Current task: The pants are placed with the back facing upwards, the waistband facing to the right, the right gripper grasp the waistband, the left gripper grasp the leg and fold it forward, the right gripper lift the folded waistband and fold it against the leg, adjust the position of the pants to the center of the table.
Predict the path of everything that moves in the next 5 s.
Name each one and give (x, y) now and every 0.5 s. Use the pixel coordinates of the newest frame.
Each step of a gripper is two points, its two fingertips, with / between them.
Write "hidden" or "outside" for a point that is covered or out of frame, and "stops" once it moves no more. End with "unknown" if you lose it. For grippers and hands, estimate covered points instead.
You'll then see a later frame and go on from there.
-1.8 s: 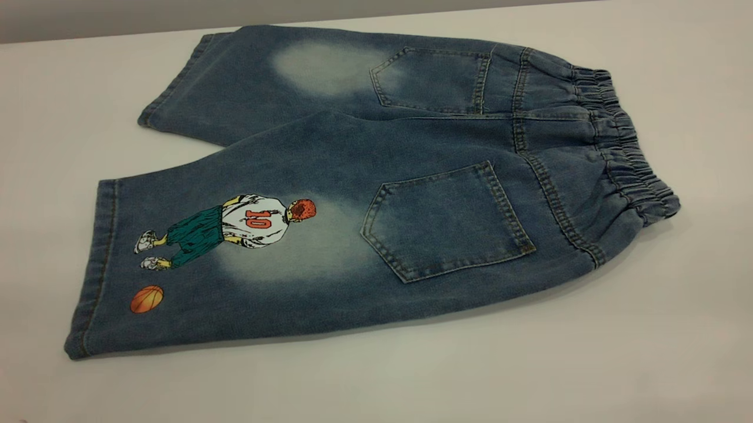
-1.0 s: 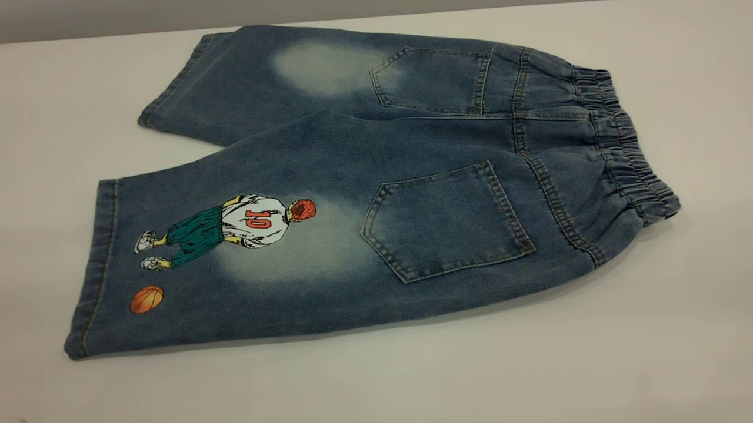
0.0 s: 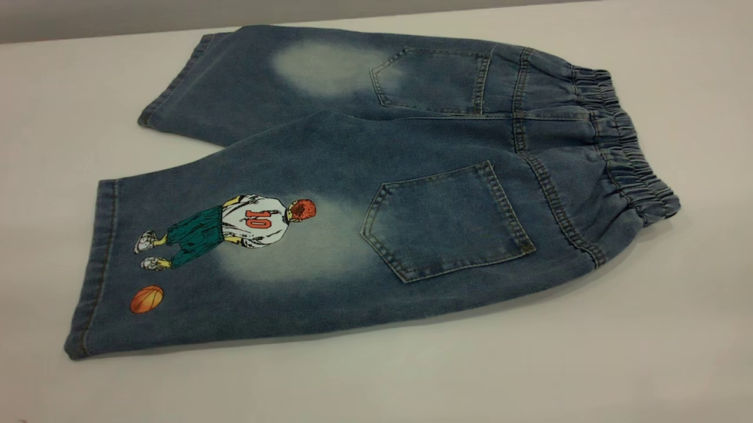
robot's left gripper: outside outside outside outside (11, 149)/(38, 152) (24, 155)/(50, 159) (28, 153)/(55, 155) (44, 156)/(69, 161) stops
robot's right gripper: outside outside outside outside (700, 98)/(746, 121) (649, 157)/(688, 173) (633, 202)/(671, 217) (664, 148)/(690, 181) (665, 161)/(686, 199) (652, 188)/(672, 225) (653, 177)/(672, 214)

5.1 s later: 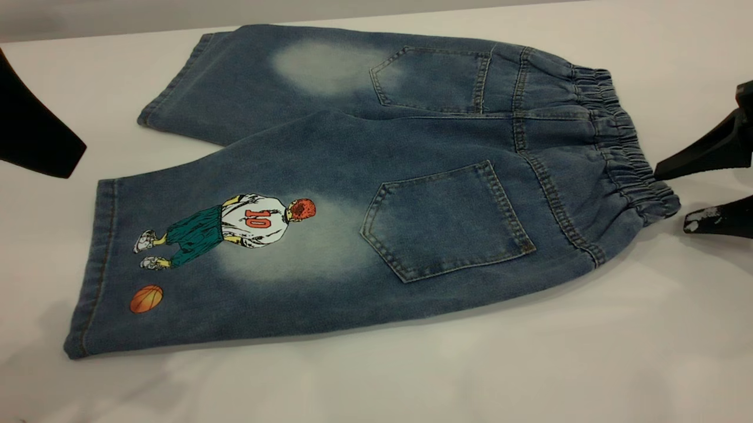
robot's left gripper: (46, 156)/(70, 161) (45, 157)/(70, 162) (46, 156)/(70, 161) (46, 157)/(71, 162) (46, 157)/(71, 163) (39, 171)/(62, 178) (32, 237)/(55, 250) (41, 297)/(61, 318) (68, 313)/(86, 336) (79, 319)/(97, 341) (87, 336)/(104, 359)
robot's right gripper: (654, 181)/(674, 218) (644, 176)/(661, 214) (641, 174)/(658, 212) (628, 176)/(643, 213) (625, 179)/(635, 208) (628, 186)/(631, 196) (623, 146)/(623, 149) (623, 144)/(624, 146) stops

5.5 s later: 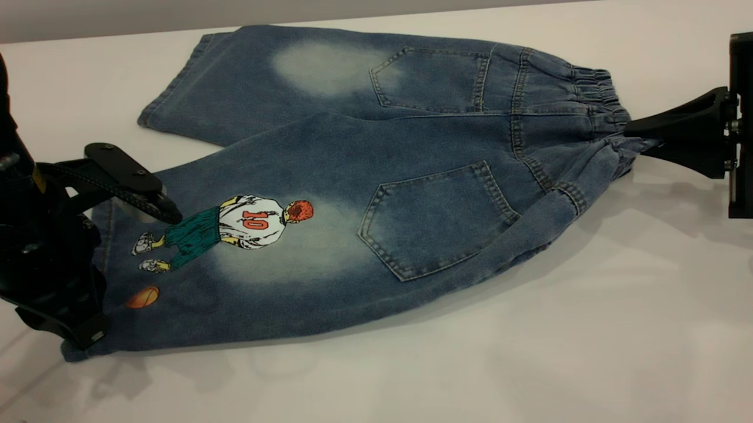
blue denim pants: (356, 182) (355, 182) (350, 190) (344, 177) (343, 122) (355, 94) (371, 97) (384, 99) (384, 103) stops
robot's left gripper: (93, 355)/(96, 359) (89, 346)/(91, 349) (60, 265)/(62, 267) (32, 172)/(34, 175) (24, 22)/(27, 24) outside outside (197, 15)/(199, 16) outside/(204, 1) outside/(210, 5) outside
robot's right gripper: (622, 134)/(622, 137) (621, 128)/(621, 130) (618, 166)/(618, 169) (622, 236)/(622, 239) (644, 114)/(644, 117) (660, 62)/(660, 64) (629, 81)/(629, 83) (624, 78)/(624, 82) (620, 69)/(622, 82) (615, 18)/(619, 49) outside/(584, 40)

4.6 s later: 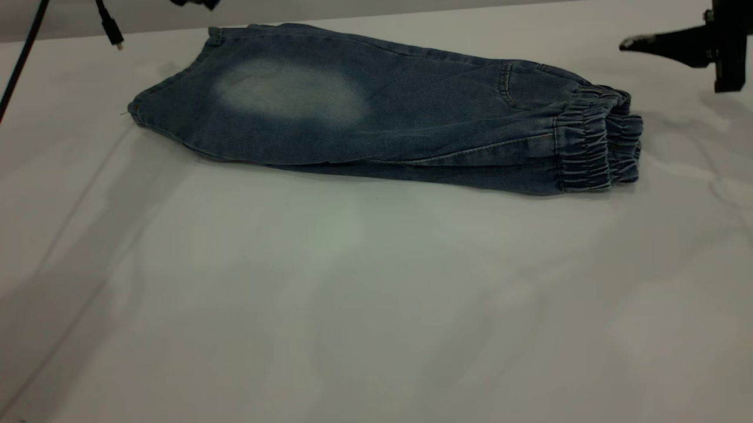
robot's right gripper: (612, 0)/(617, 37) (547, 19)/(554, 64) (457, 167)/(492, 201) (464, 123)/(492, 157) (534, 34)/(548, 87) (533, 59)/(555, 118) (549, 153)/(583, 203) (568, 135)/(595, 186) (577, 101)/(596, 155) (579, 94)/(597, 147) (575, 104)/(595, 154)

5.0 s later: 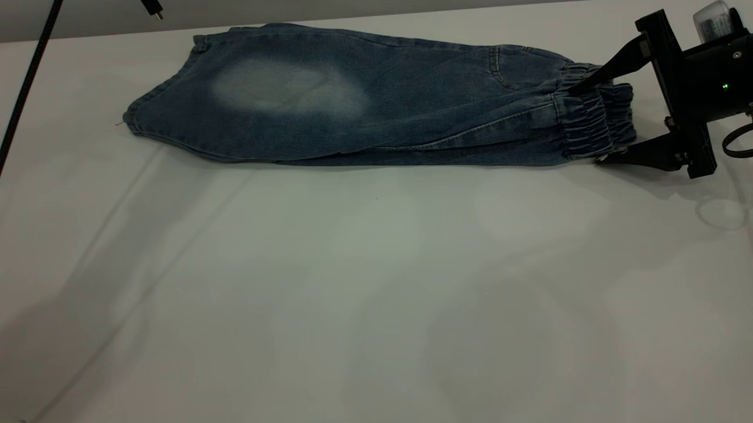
blue denim pants: (376, 98) (382, 95) (376, 92) (355, 91) (371, 103) (408, 121) (417, 127) (422, 130) (426, 134) (426, 134) (394, 150)
robot's left gripper: outside outside outside (358, 90)/(380, 104) (456, 116)/(480, 131) (463, 80)/(488, 93) (380, 102)/(398, 117) (400, 140)/(417, 156) (426, 143)/(445, 158) outside/(376, 12) outside
robot's right gripper: (574, 103)/(594, 154) (594, 115)/(606, 145) (596, 120)/(599, 127) (575, 47)/(577, 54) outside outside outside outside outside outside outside

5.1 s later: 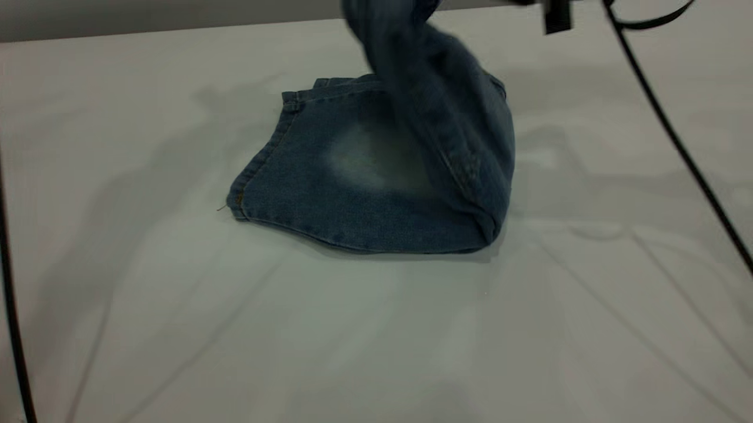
blue denim pants: (388, 153) (386, 153) (382, 157) (377, 161) (369, 163) (369, 163) (369, 163) (375, 184) (393, 191) (401, 192) (401, 192)
robot's right gripper: outside (368, 54)/(373, 58) (361, 110)/(368, 114) (279, 33)/(311, 64) outside/(243, 15) (307, 89)/(357, 112) (336, 126)/(373, 159) (329, 179)/(371, 205) (358, 190)/(408, 203) (344, 111)/(398, 123) outside

